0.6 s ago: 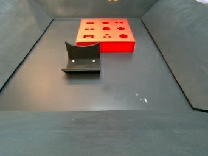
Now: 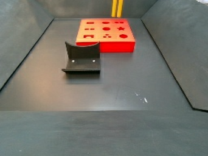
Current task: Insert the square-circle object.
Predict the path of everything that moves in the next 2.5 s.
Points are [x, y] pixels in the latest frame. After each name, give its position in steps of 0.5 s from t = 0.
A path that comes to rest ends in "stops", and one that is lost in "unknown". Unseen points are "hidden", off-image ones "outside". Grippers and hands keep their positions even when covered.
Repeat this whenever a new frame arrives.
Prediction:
yellow square-circle peg: [117, 7] [122, 8] stops

